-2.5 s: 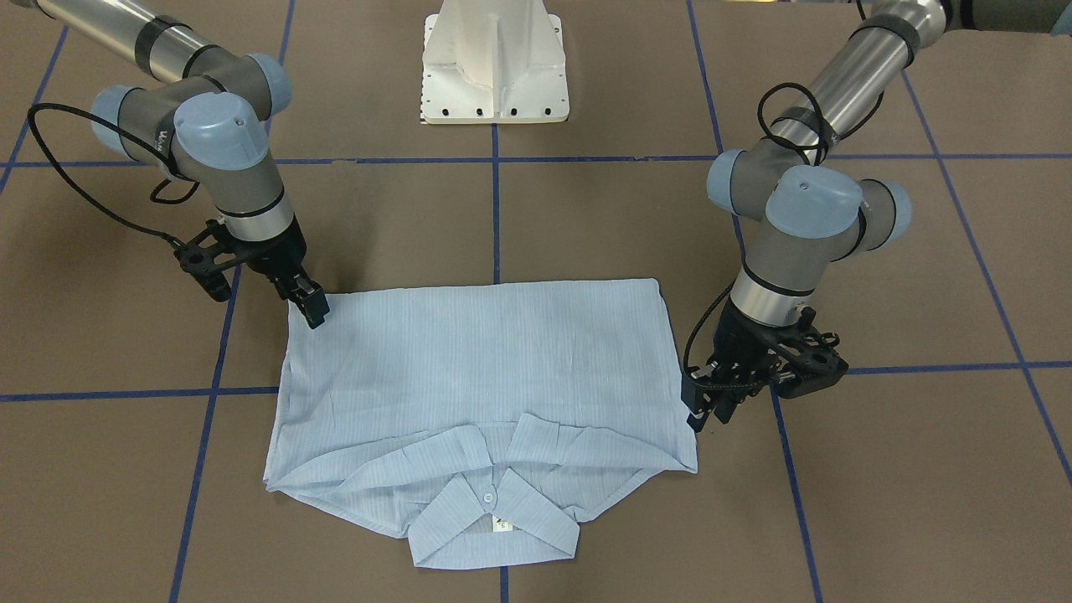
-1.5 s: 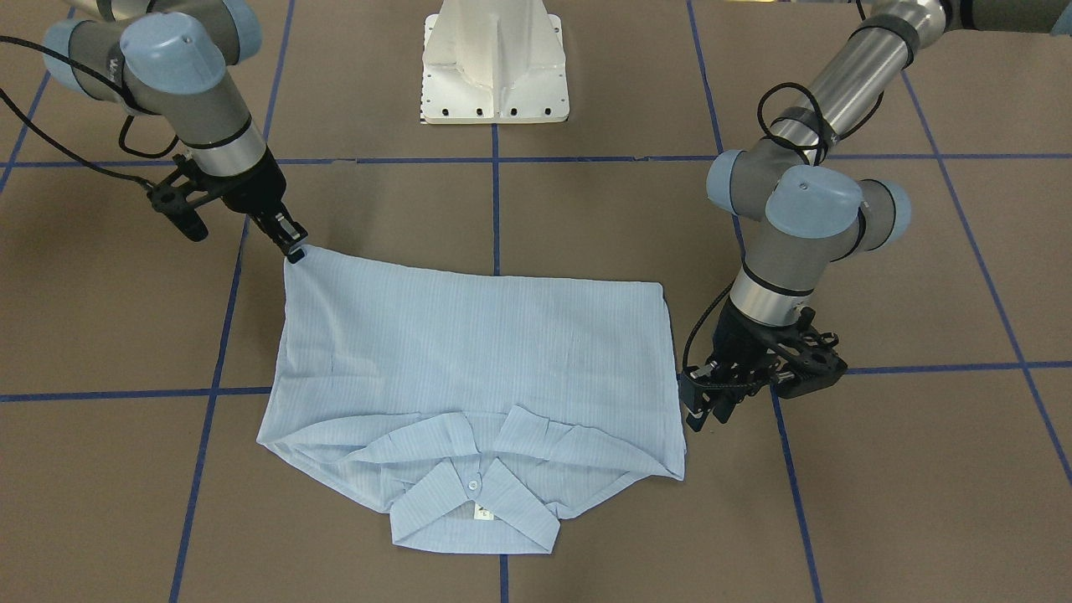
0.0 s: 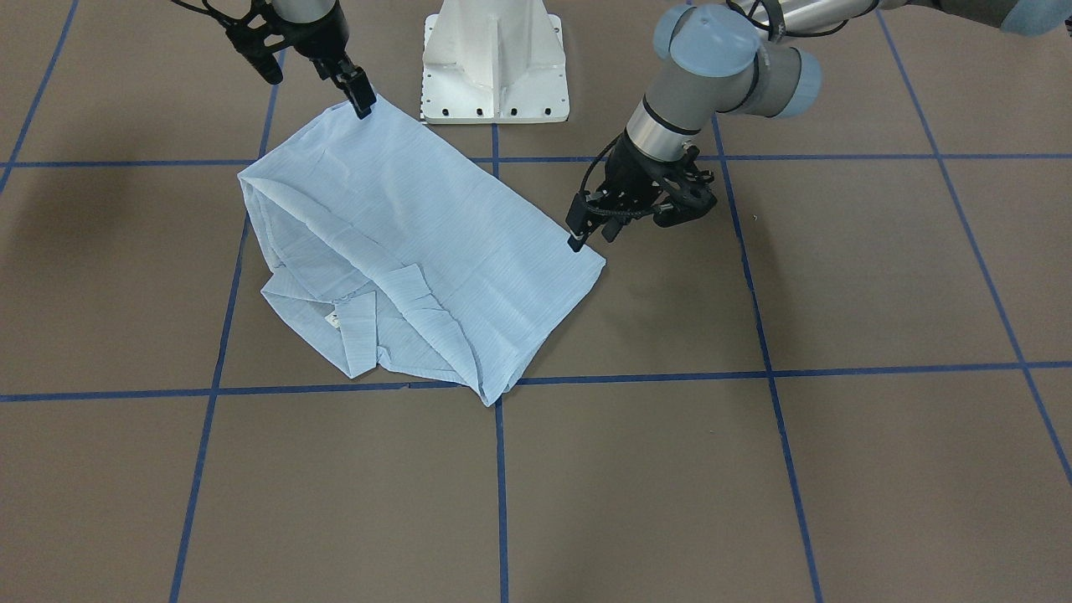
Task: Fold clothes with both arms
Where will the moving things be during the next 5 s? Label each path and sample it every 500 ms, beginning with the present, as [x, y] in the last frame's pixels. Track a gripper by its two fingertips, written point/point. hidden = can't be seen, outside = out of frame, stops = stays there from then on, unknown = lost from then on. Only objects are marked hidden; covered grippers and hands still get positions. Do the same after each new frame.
light blue shirt: [414, 255] [417, 252] [425, 255] [441, 270] [457, 285] [481, 319] [494, 340] stops
robot's left gripper: [604, 242]/[574, 250] [580, 219]/[552, 230] [583, 234]/[558, 244] [586, 253]/[572, 259] [621, 309]/[621, 309] [628, 437]/[628, 437] [636, 471]/[618, 477] [680, 378]/[652, 380] [714, 334]/[685, 335] stops
robot's right gripper: [364, 115]/[329, 80] [325, 212]/[284, 179] [312, 269]/[270, 238] [307, 275]/[266, 243] [308, 277]/[267, 245] [320, 272]/[278, 241] [379, 247]/[333, 223] [446, 201]/[396, 187] [451, 185]/[397, 185] [436, 193]/[383, 199] [407, 205]/[354, 211]

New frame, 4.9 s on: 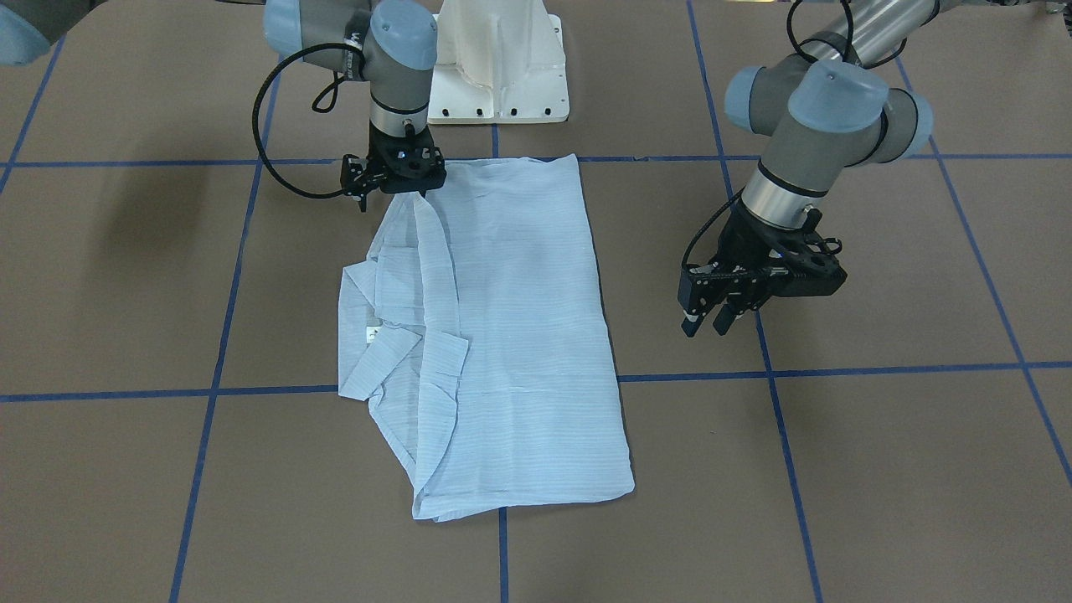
robot's right gripper: [417, 203]/[364, 210] [355, 195]/[298, 200] [358, 197]/[300, 200] [398, 201]/[342, 191] [431, 199]/[396, 174] [433, 195]/[409, 168] [431, 194]/[410, 168] [430, 196]/[408, 170] [431, 197]/[410, 172] [424, 187]/[420, 182] [424, 177]/[423, 177]

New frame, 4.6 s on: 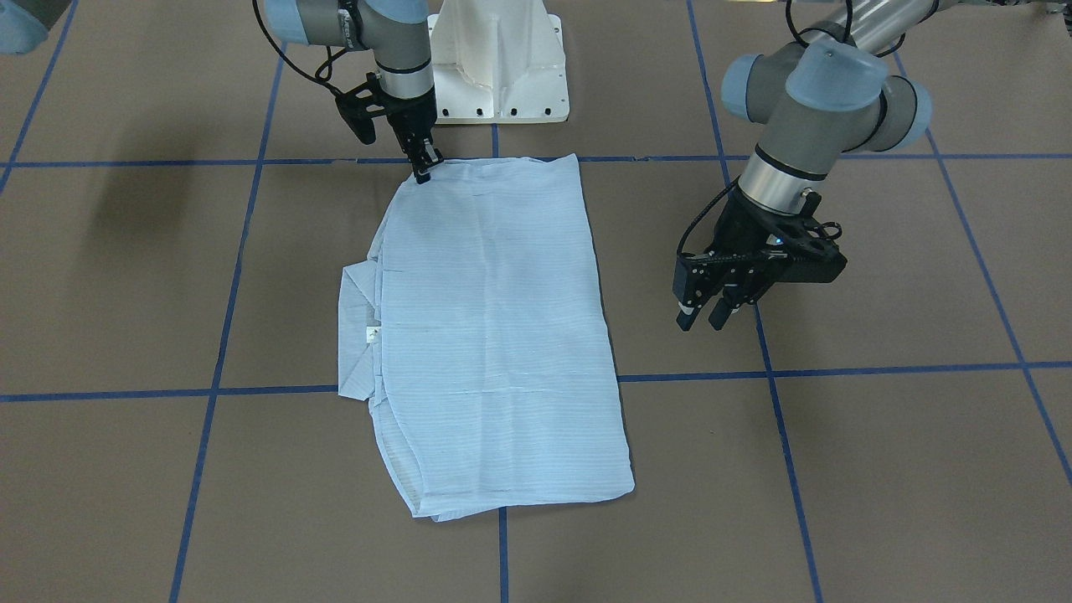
light blue shirt: [494, 340] [494, 339] [494, 338] [494, 338] [494, 338] [494, 338] [492, 332] [489, 319] [486, 307] [484, 314] [485, 336]
robot's left gripper: [712, 327]/[683, 328] [679, 307]/[651, 309] [597, 217]/[575, 220] [586, 172]/[568, 178] [581, 164]/[562, 171] [578, 163]/[561, 170] [566, 163]/[566, 163] [549, 121]/[548, 121] [552, 107]/[552, 107] [581, 193]/[581, 193] [591, 311]/[590, 311]
robot's right gripper: [423, 183]/[422, 182] [424, 176]/[424, 175] [423, 172]/[422, 171] [422, 172]/[422, 171] [422, 171]/[422, 171] [422, 171]/[422, 171] [423, 170]/[423, 170] [418, 143]/[418, 143] [409, 129]/[409, 129] [415, 196]/[415, 196] [426, 299]/[426, 298]

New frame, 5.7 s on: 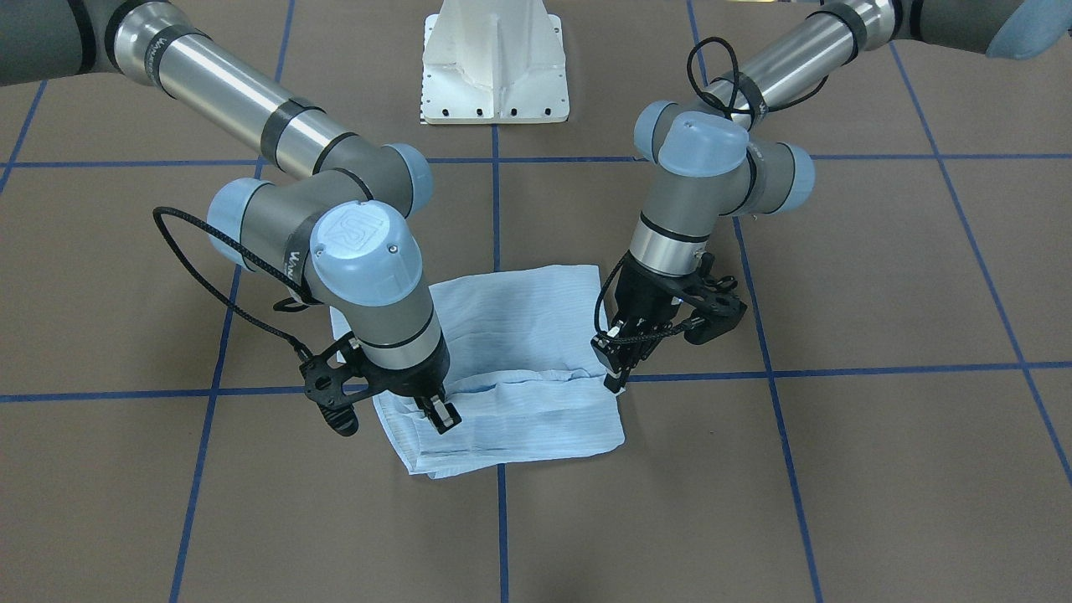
robot's left gripper: [612, 390]/[612, 390] [615, 418]/[614, 419] [649, 435]/[638, 440] [704, 407]/[692, 409] [851, 365]/[826, 361] [1029, 323]/[965, 301] outside/[1038, 250] outside outside outside outside
robot's right gripper: [437, 416]/[437, 415] [437, 436]/[435, 434] [423, 479]/[388, 442] [361, 469]/[312, 433] [206, 424]/[143, 405] [75, 349]/[3, 339] [20, 291]/outside outside outside outside outside

